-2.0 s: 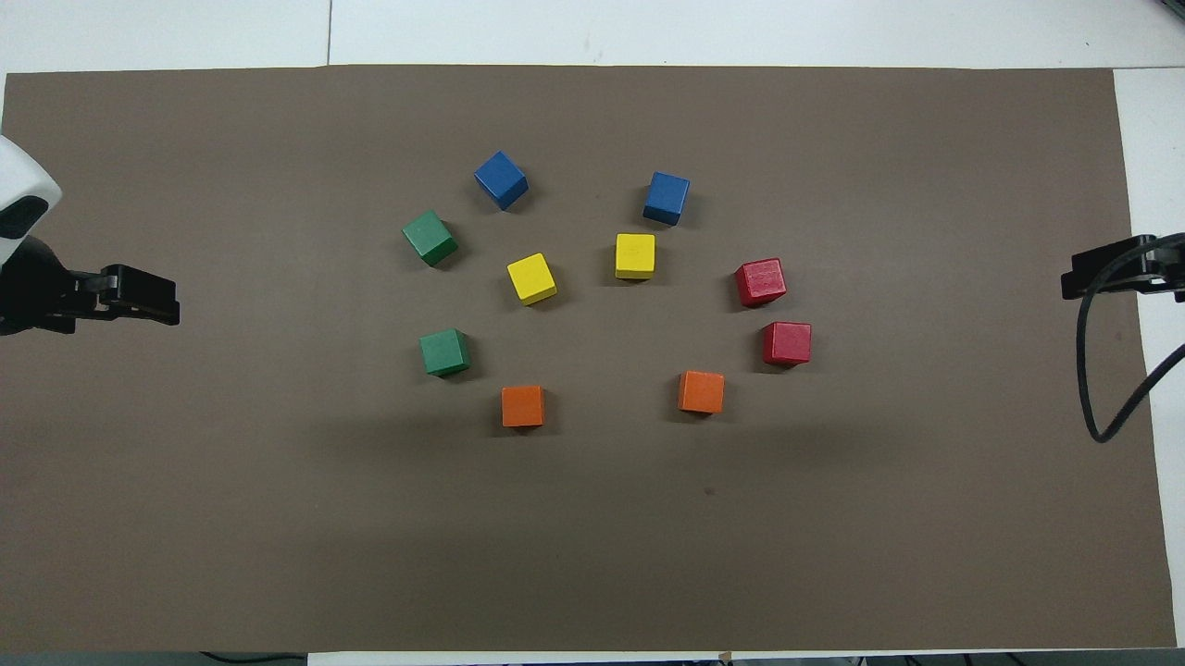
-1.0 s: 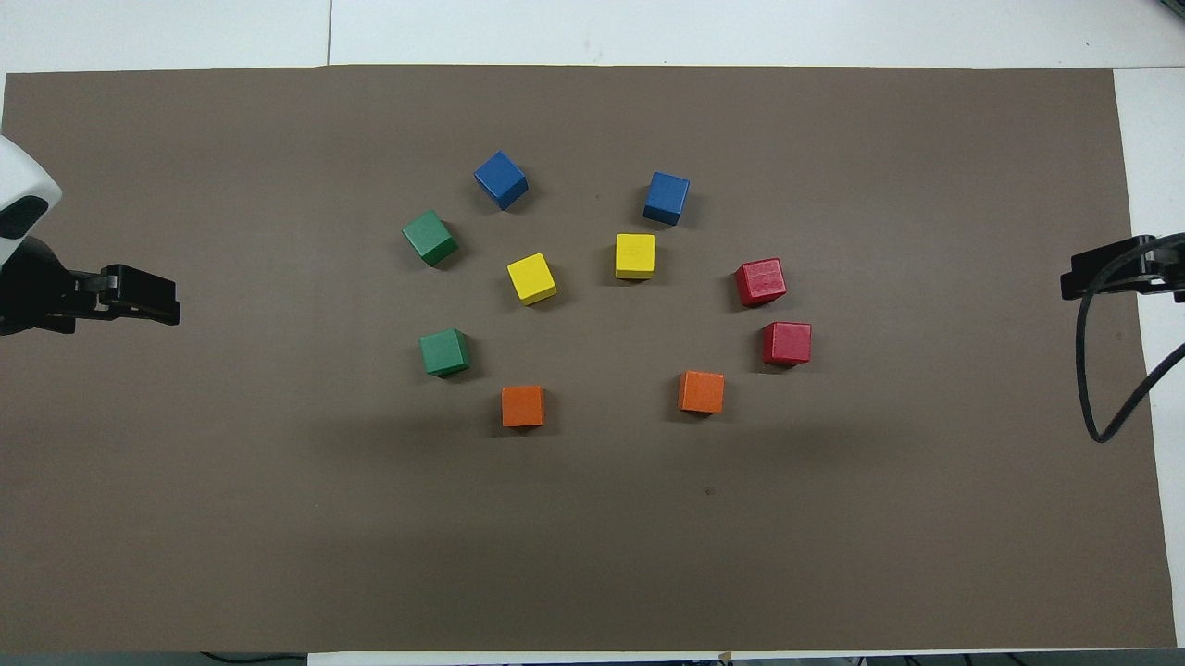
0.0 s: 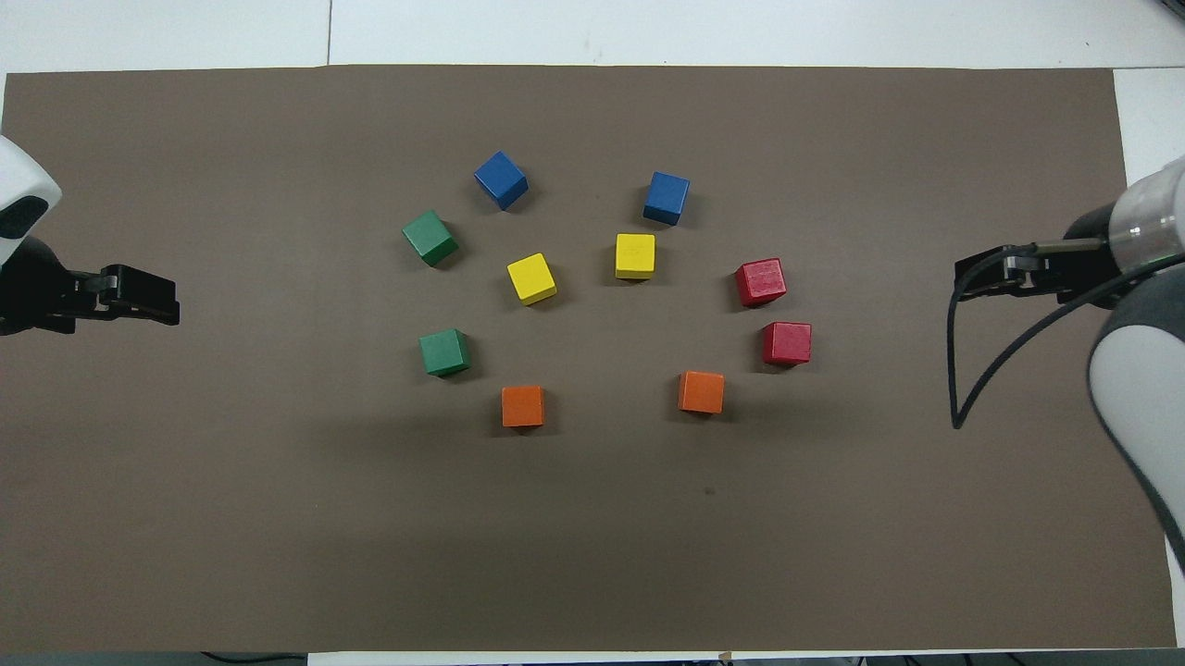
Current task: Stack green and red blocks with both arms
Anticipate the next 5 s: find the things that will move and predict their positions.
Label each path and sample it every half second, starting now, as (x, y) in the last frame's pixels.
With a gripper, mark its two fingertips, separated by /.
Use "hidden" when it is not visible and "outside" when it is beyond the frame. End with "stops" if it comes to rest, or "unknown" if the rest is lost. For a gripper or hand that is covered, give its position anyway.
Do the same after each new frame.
green block: (442, 352) (442, 352) (442, 352) (442, 352) (442, 352) (442, 352) (442, 352) (442, 352) (428, 346) (311, 316) (216, 286)
red block: (787, 342) (787, 342) (787, 342) (787, 342) (787, 342) (787, 342) (787, 342) (787, 342) (787, 342) (787, 342) (808, 320)
robot's left gripper: (166, 312)/(67, 321) (168, 310)/(69, 321) (263, 287)/(171, 304) (420, 273)/(345, 294) (449, 325)/(381, 344) (474, 342)/(410, 364) (475, 345)/(412, 367) (478, 347)/(417, 368) (460, 358)/(424, 370) (316, 317)/(274, 325) (236, 294)/(195, 299)
robot's right gripper: (1054, 291)/(959, 289) (939, 299)/(856, 305) (902, 310)/(825, 317) (874, 303)/(801, 306) (846, 303)/(777, 304) (836, 305)/(768, 306) (835, 326)/(768, 324) (821, 340)/(755, 339) (819, 341)/(754, 340) (817, 343)/(759, 342) (811, 333)/(773, 331)

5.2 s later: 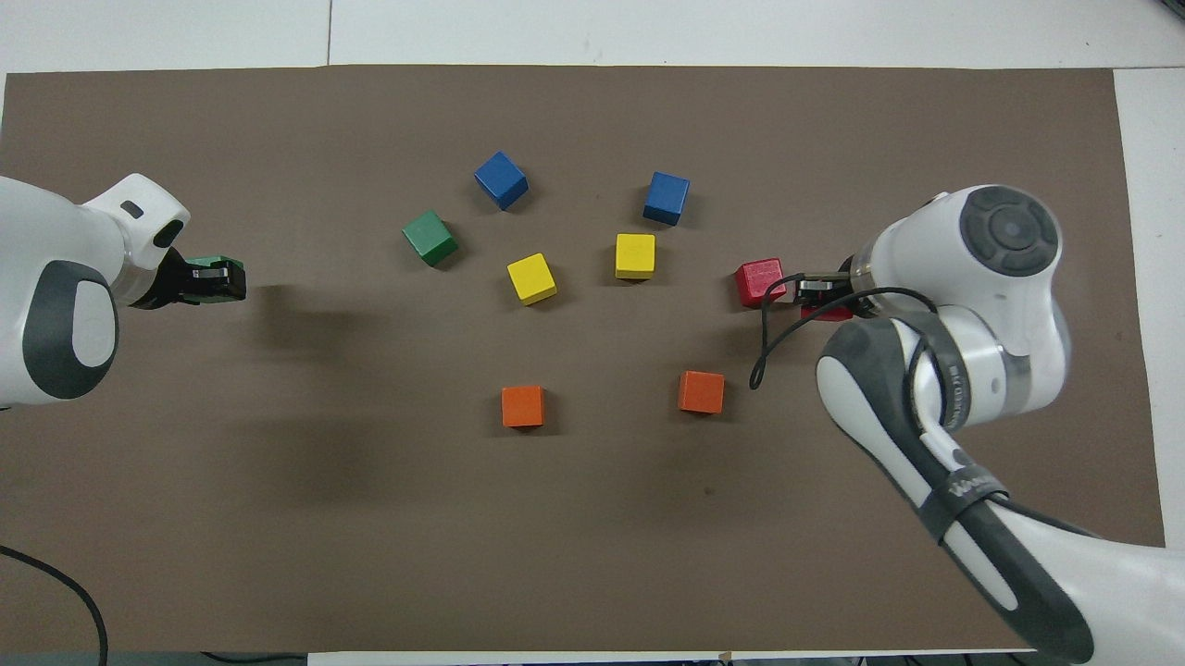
green block: (209, 279) (237, 294) (241, 298) (248, 304) stops
red block: (826, 300) (972, 257) (956, 272) (941, 296) stops
robot's left gripper: (236, 288)/(196, 294) (261, 302)/(223, 307) (262, 304)/(225, 309) (277, 310)/(219, 317) (263, 275)/(195, 284) (352, 233)/(285, 262) (447, 200)/(388, 237) (442, 200)/(384, 233) (447, 209)/(391, 241) (455, 218)/(400, 249) (452, 219)/(401, 247)
robot's right gripper: (850, 299)/(810, 297) (998, 259)/(956, 260) (980, 273)/(941, 274) (964, 296)/(926, 298) (963, 298)/(925, 300) (960, 302)/(922, 303) (963, 302)/(918, 305) (987, 280)/(920, 283) (967, 197)/(891, 211) (846, 170)/(771, 186) (819, 203)/(749, 216)

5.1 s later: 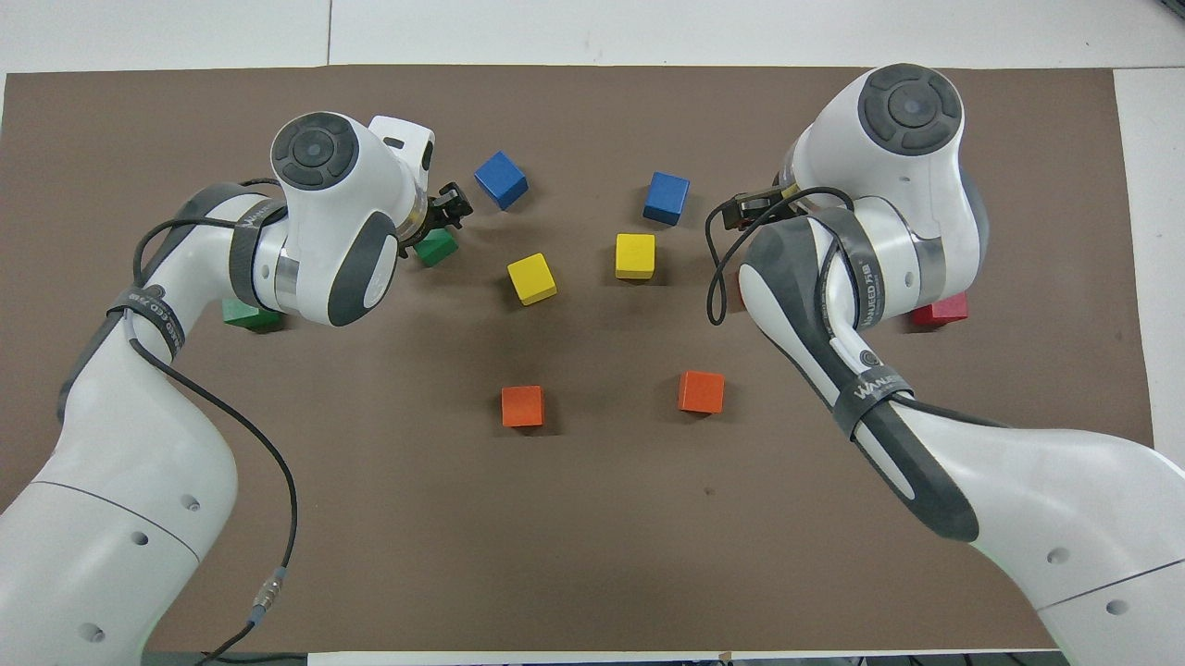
green block: (430, 237) (427, 246) (325, 247) (237, 250) (216, 264) (219, 272) (221, 281) stops
red block: hidden (761, 281) (761, 281) (761, 281) (761, 281) (769, 275) (883, 234) (961, 239) (972, 273) (969, 286) (968, 292)
robot's left gripper: (452, 219)/(402, 247) (440, 230)/(407, 248) (368, 227)/(328, 242) (241, 244)/(197, 249) (241, 257)/(199, 261) (234, 261)/(193, 266) (242, 272)/(201, 277) (233, 278)/(193, 283) stops
robot's right gripper: (815, 207)/(745, 219) (797, 248)/(730, 256) (795, 263)/(730, 270) (792, 269)/(729, 276) (785, 273)/(732, 279) (780, 268)/(744, 271) (896, 203)/(853, 203) (1001, 234)/(956, 235) (989, 270)/(947, 271) (993, 278)/(951, 278) (992, 281)/(950, 282)

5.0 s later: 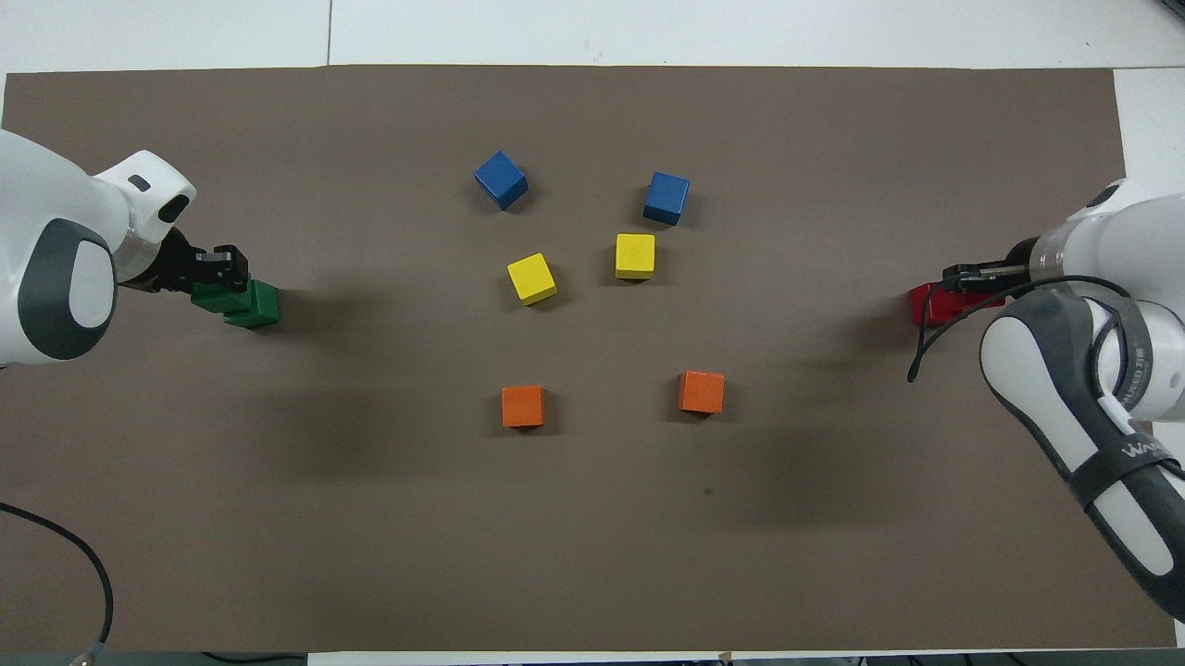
robot's left gripper: (237, 281)/(197, 286) (238, 283)/(198, 287) (248, 281)/(182, 289) (243, 276)/(172, 285) (206, 285)/(126, 295) (168, 315)/(79, 326) (195, 322)/(106, 329) (200, 311)/(109, 316) (200, 311)/(110, 316) (192, 304)/(100, 308) (185, 300)/(91, 305)

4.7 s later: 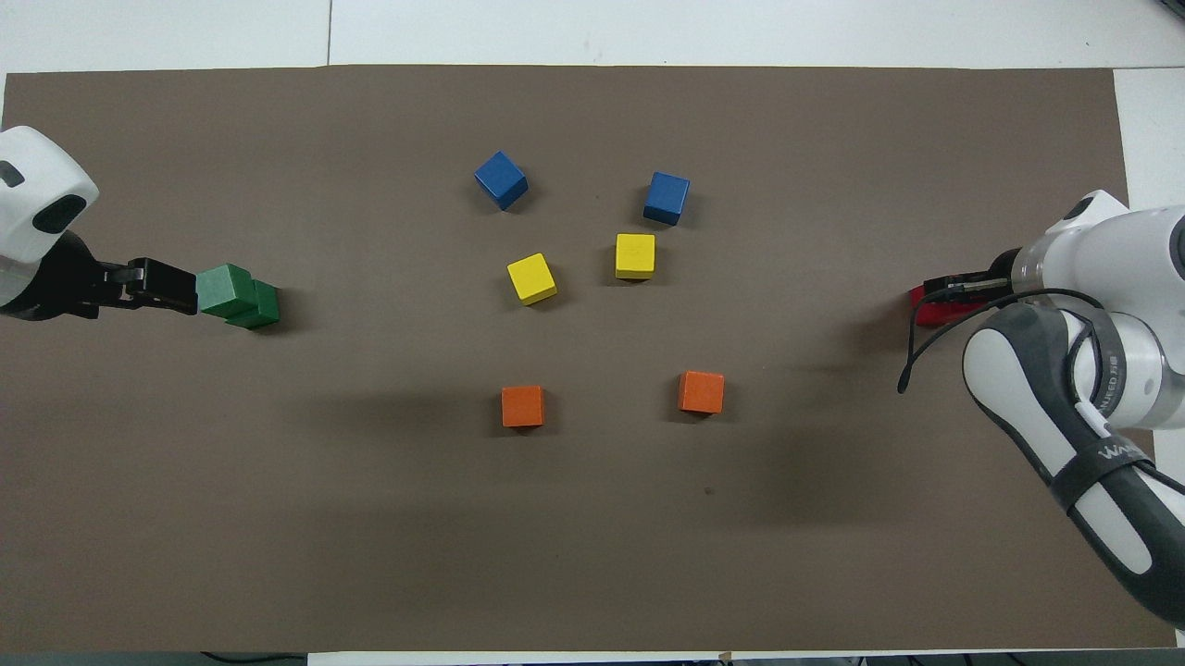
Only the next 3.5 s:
robot's left gripper: (185, 301)/(91, 306) (176, 295)/(80, 300) (173, 292)/(76, 296) stops
robot's right gripper: (988, 288)/(931, 291) (992, 284)/(934, 288) (1007, 238)/(933, 245) (1105, 206)/(1011, 215) (1170, 272)/(1065, 281) (1172, 284)/(1068, 291) (1171, 298)/(1068, 305) (1172, 316)/(1070, 323)

